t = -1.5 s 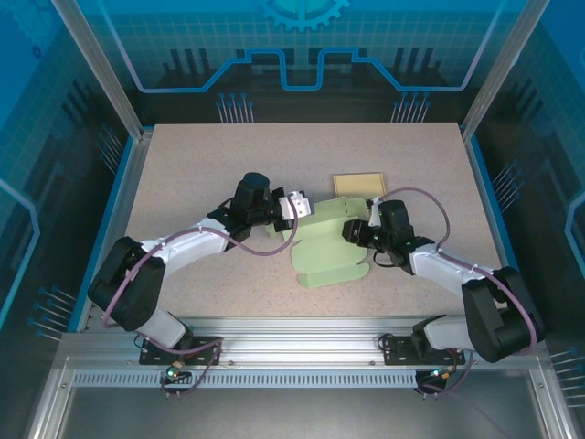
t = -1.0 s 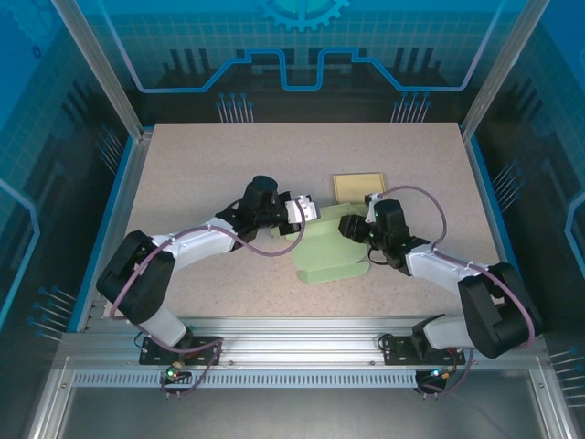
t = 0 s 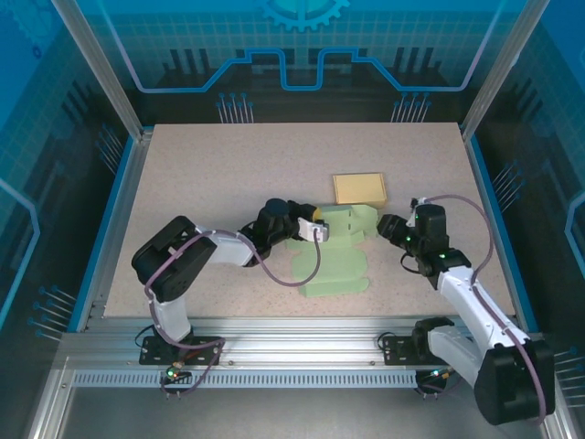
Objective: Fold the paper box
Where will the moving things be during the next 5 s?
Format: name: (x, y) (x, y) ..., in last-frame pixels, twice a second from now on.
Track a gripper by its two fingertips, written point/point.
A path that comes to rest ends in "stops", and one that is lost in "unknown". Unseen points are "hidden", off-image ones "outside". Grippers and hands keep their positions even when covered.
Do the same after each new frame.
green paper box blank: (331, 246) (331, 240) (332, 234) (333, 231) (334, 232) stops
robot's right gripper: (384, 218)/(397, 225) (386, 212)/(396, 221) (381, 198)/(391, 206) (390, 182)/(396, 188) (370, 192)/(376, 197) (370, 211)/(376, 217) (362, 215)/(369, 219) (358, 215)/(369, 219) (352, 213)/(366, 216) (350, 227)/(365, 230) (350, 222)/(363, 224)

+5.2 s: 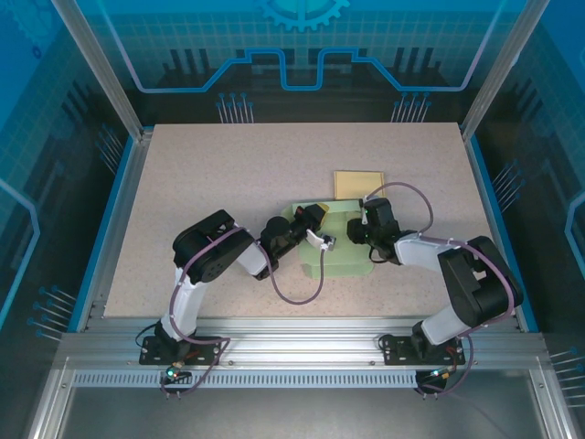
robot's left gripper: (328, 205)/(328, 206) (329, 195)/(330, 206) (276, 161)/(308, 178) (281, 154)/(313, 172) (306, 176)/(331, 198) (306, 178)/(331, 198) (305, 178)/(331, 198) (307, 178)/(330, 198) (309, 179)/(329, 197) (306, 175)/(327, 194) (287, 171)/(310, 193)
robot's right gripper: (353, 223)/(361, 223) (357, 220)/(360, 220) (354, 220)/(354, 220) (353, 223)/(354, 223) (350, 226)/(351, 226) (351, 225)/(357, 225) (352, 220)/(357, 220) (347, 217)/(362, 216) (344, 207)/(364, 207) stops

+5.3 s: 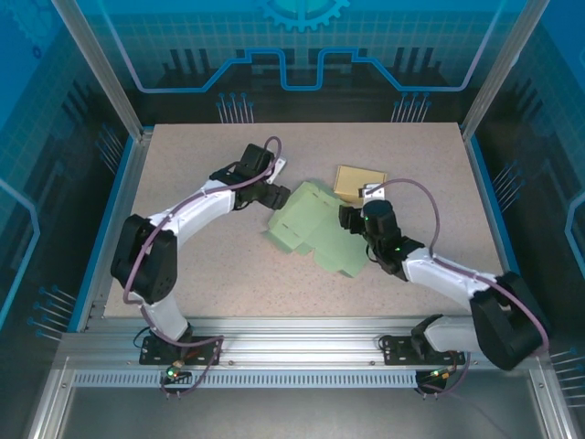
green paper box blank: (321, 228) (321, 228) (322, 229) (325, 231) (329, 234) (329, 234) (328, 233) (326, 232) (327, 232) (329, 230) (334, 227)
robot's left gripper: (261, 178)/(283, 192) (269, 203)/(284, 212) (277, 211)/(284, 215) (290, 203)/(290, 204) (295, 195)/(296, 196) (311, 197)/(311, 197) (314, 195)/(314, 195) (314, 195)/(314, 196) (314, 196)/(314, 196) (315, 197)/(315, 197) (318, 198)/(318, 203)
robot's right gripper: (348, 202)/(370, 202) (357, 202)/(390, 205) (369, 212)/(403, 217) (375, 219)/(409, 226) (378, 220)/(401, 229) (374, 220)/(393, 226) (369, 224)/(384, 228) (361, 223)/(373, 225) (355, 221)/(367, 222) (358, 216)/(365, 217) (365, 213)/(367, 214)

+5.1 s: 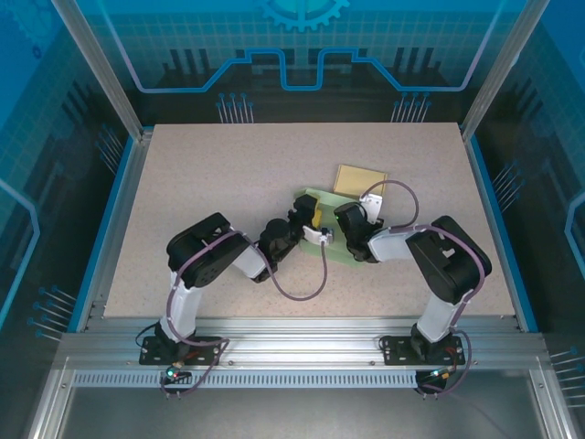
green paper box blank: (335, 226) (342, 230) (356, 230) (356, 241) stops
robot's left gripper: (319, 194)/(320, 207) (283, 173)/(309, 191) (238, 167)/(276, 174) (257, 189)/(285, 190) (301, 192)/(329, 203) (300, 202)/(330, 213) (315, 201)/(345, 215) (287, 215)/(316, 226) (307, 239)/(323, 246) (323, 231)/(336, 238) (327, 220)/(340, 228)
robot's right gripper: (368, 214)/(370, 215) (374, 216)/(376, 217) (389, 209)/(391, 210) (387, 215)/(389, 215) (386, 218)/(388, 218) (386, 218)/(388, 218) (390, 218)/(392, 218) stops

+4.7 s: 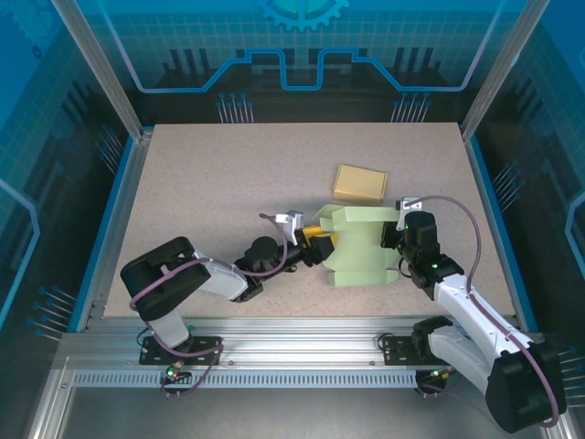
robot's left gripper: (324, 225)/(337, 233) (334, 214)/(346, 223) (338, 219)/(351, 227) (314, 234)/(328, 250) (270, 195)/(295, 204) (291, 192)/(313, 205) (309, 201)/(327, 220) (318, 207)/(334, 230) (330, 203)/(344, 226) (339, 212)/(348, 235) (340, 201)/(346, 209)

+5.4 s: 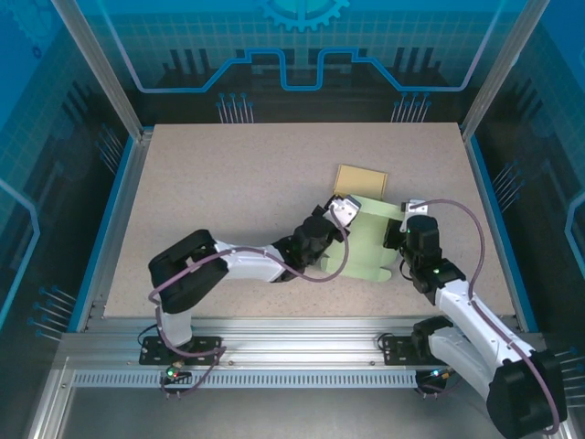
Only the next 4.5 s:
green paper box blank: (363, 237) (363, 229) (352, 226) (334, 232) (315, 239) (314, 239) (306, 236) (301, 239) (301, 243) (301, 245)
robot's left gripper: (344, 194)/(351, 199) (345, 184)/(348, 186) (334, 180)/(338, 181) (304, 182)/(315, 184) (286, 196)/(298, 200) (290, 193)/(296, 196) (287, 189)/(290, 189) (274, 189)/(286, 192) (273, 211)/(290, 217) (265, 219)/(280, 223)
robot's right gripper: (395, 217)/(397, 217) (398, 215)/(400, 216) (387, 215)/(389, 216) (367, 214)/(369, 215) (347, 223)/(349, 223) (346, 224)/(348, 224) (338, 226)/(340, 227) (332, 226)/(334, 226) stops

